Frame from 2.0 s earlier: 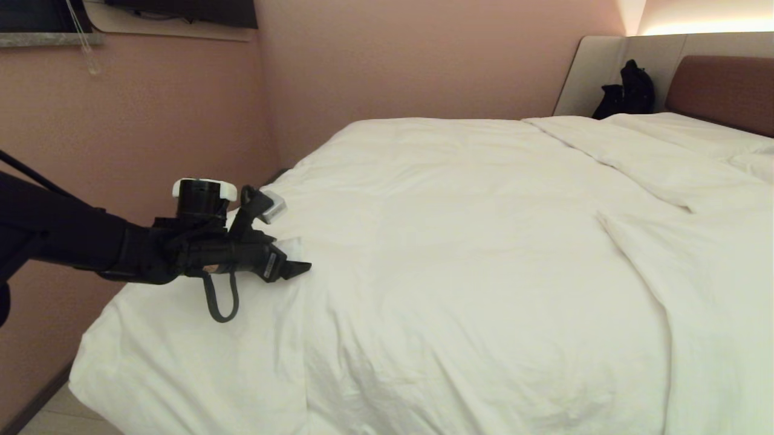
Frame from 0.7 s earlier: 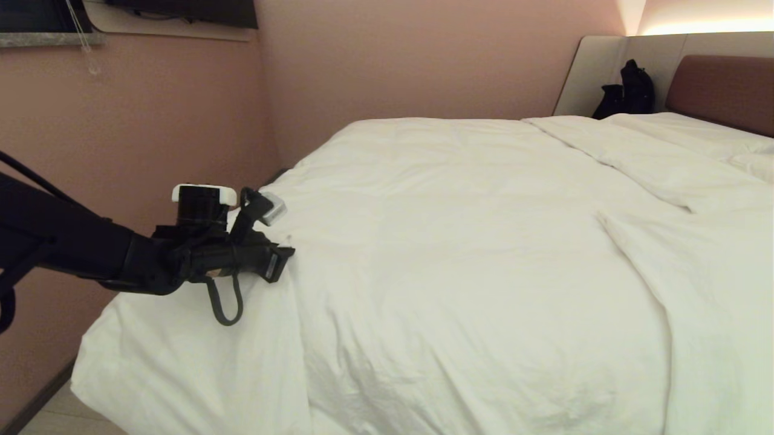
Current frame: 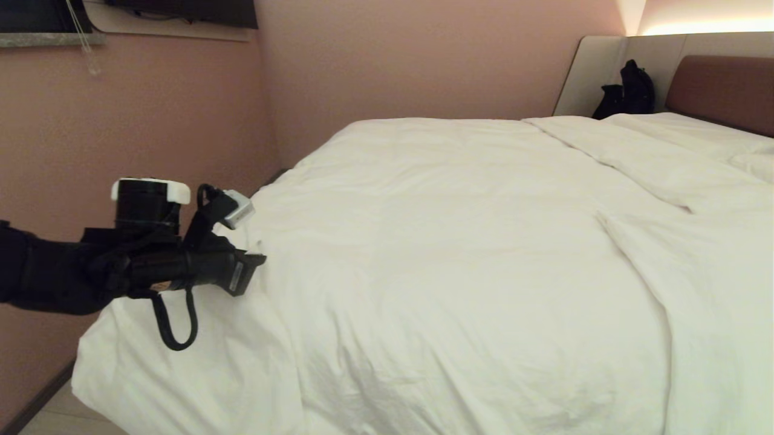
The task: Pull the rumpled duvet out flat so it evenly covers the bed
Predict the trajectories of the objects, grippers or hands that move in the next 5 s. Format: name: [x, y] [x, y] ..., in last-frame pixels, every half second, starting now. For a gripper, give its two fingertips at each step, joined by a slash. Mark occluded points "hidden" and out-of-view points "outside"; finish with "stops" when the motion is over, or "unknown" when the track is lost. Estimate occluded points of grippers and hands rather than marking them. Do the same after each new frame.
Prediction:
white duvet: [463, 290] [459, 291] [455, 291] [444, 294] [440, 295] [442, 295] [445, 295] stops
robot's left gripper: [262, 256]/[264, 257] [198, 264]/[200, 265] [96, 282]/[100, 283] [25, 299]/[29, 300] outside outside outside outside stops

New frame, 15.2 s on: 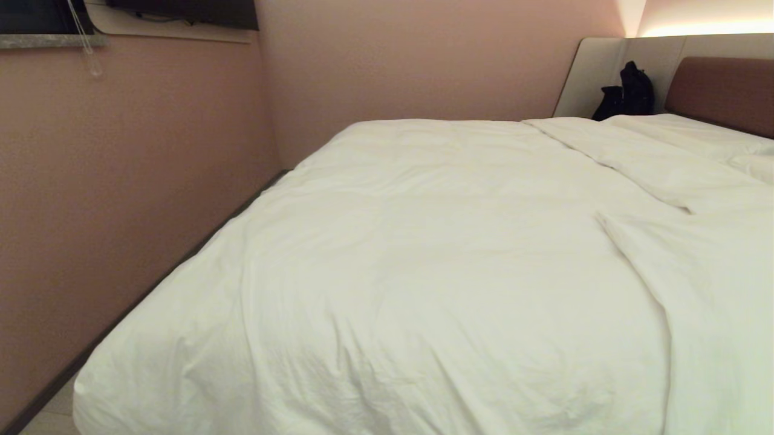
white duvet: [461, 291] [461, 291] [462, 290] [463, 288] [458, 283] [457, 283] [438, 282] [406, 279] [372, 276] [337, 273] [312, 271]

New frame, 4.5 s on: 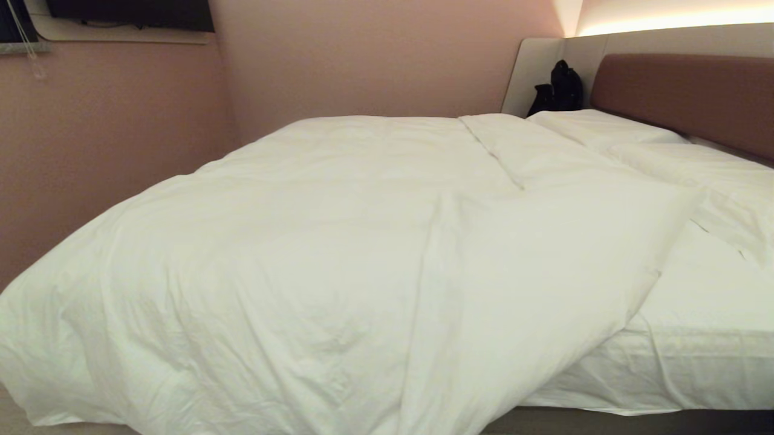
white duvet: [335, 273] [310, 271] [306, 268] [303, 266] [296, 264] [281, 263] [269, 264] stops

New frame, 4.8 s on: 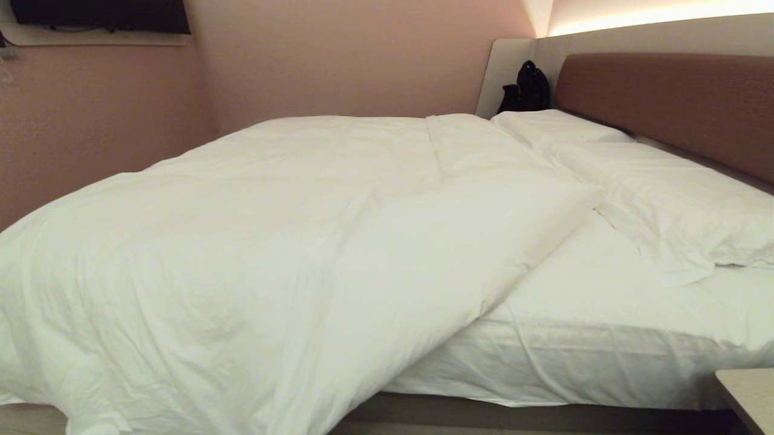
robot's right gripper: outside outside outside [655, 139]/[656, 139] [522, 158]/[522, 158] [472, 194]/[472, 194] [463, 213]/[467, 211] [452, 223]/[474, 207] [444, 226]/[470, 201] [438, 245]/[465, 219] [438, 263]/[465, 239]

